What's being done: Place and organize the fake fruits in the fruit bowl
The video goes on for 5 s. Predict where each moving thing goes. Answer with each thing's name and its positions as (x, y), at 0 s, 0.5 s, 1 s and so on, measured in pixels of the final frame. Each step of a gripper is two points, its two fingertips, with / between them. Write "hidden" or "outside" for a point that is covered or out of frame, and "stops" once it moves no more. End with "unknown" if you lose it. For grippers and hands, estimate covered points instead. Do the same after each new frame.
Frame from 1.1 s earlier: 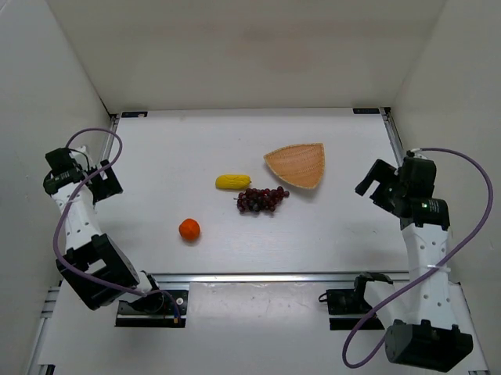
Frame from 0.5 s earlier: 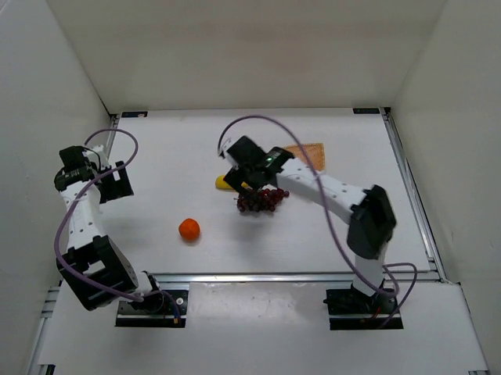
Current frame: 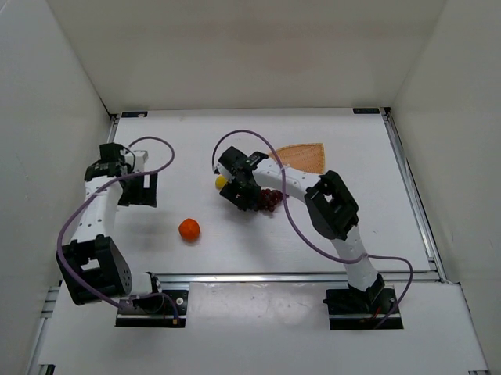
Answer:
dark red grape bunch: (259, 200) (273, 191) (307, 153) (297, 165) stops
orange fruit: (189, 229) (189, 229) (189, 229) (189, 229) (190, 229) (249, 158) (279, 161) stops
yellow oblong fruit: (233, 182) (233, 182) (233, 182) (233, 182) (233, 182) (233, 182) (233, 182) (233, 182) (233, 182) (233, 182) (244, 175)
robot's left gripper: (130, 204)/(155, 205) (151, 200)/(176, 207) (179, 208)/(199, 223) (184, 221)/(203, 237) (183, 226)/(196, 238) (244, 153)/(256, 167) (272, 156)/(284, 167) (269, 152)/(285, 167) (183, 110)/(209, 117) (147, 152)/(173, 155) (151, 157)/(176, 159)
robot's right gripper: (246, 207)/(260, 187) (251, 200)/(256, 196) (300, 140)/(307, 141) (287, 151)/(309, 154) (295, 140)/(320, 143) (323, 156)/(348, 164) (340, 161)/(365, 170) (333, 163)/(359, 170) (238, 171)/(257, 155) (227, 191)/(242, 174) (229, 179)/(239, 173)

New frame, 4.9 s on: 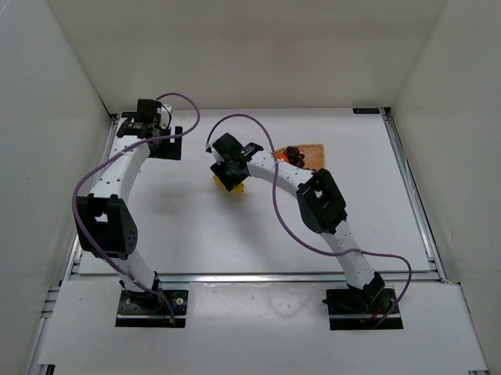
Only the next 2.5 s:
yellow oblong fruit: (229, 183) (316, 138) (312, 157) stops
robot's left gripper: (151, 156)/(176, 158) (152, 167)/(177, 169) (150, 170)/(175, 171) (141, 171)/(166, 171) (116, 182)/(142, 177) (117, 182)/(143, 176)
robot's right gripper: (228, 187)/(237, 180) (312, 137)/(323, 142) (304, 158)/(322, 165) (336, 142)/(359, 154) (358, 205)/(381, 222) (358, 197)/(380, 216)

